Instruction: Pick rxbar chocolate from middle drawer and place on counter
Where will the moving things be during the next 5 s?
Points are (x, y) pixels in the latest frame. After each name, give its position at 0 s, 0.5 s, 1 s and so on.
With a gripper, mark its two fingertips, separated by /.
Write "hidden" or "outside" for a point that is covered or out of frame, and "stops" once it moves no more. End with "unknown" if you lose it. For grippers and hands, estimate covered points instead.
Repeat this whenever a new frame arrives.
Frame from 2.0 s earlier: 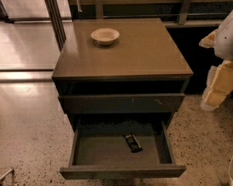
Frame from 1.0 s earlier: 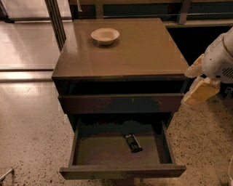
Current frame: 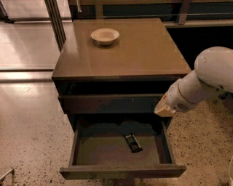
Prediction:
robot gripper: (155, 110)/(155, 113) (155, 111)/(155, 114) (152, 120)/(152, 123) (149, 131)/(148, 134) (145, 139)/(144, 144) (145, 142)/(143, 147) (145, 143)/(143, 149) (144, 141)/(142, 149) (143, 137)/(140, 153) (141, 135)/(138, 155) (142, 130)/(137, 158)

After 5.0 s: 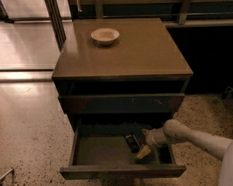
black rxbar chocolate bar: (133, 143) (133, 143) (133, 143) (133, 144) (133, 146) (134, 149) (136, 151) (136, 152) (135, 152) (134, 149) (131, 143)
dark gray drawer: (122, 149) (122, 149) (122, 149) (122, 149) (122, 151) (122, 153) stops
robot gripper: (142, 130)/(137, 158) (138, 130)/(134, 158) (134, 130)/(131, 158) (130, 132)/(127, 154) (128, 135)/(126, 151) (127, 139)/(127, 151) (128, 142)/(129, 151) (127, 143)/(129, 151) (127, 144)/(129, 151) (125, 140)/(127, 149) (120, 133)/(123, 143)

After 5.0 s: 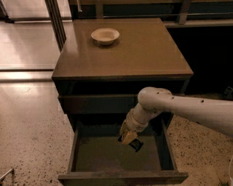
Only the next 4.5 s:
black rxbar chocolate bar: (131, 143) (127, 122) (124, 94) (123, 92) (121, 83) (118, 70) (117, 61) (117, 60) stops
robot gripper: (120, 133)/(123, 143) (116, 112)/(117, 123) (111, 83)/(112, 96) (110, 80)/(111, 93) (108, 71)/(110, 83) (107, 58)/(108, 70) (107, 50)/(107, 61) (108, 49)/(109, 59) stops

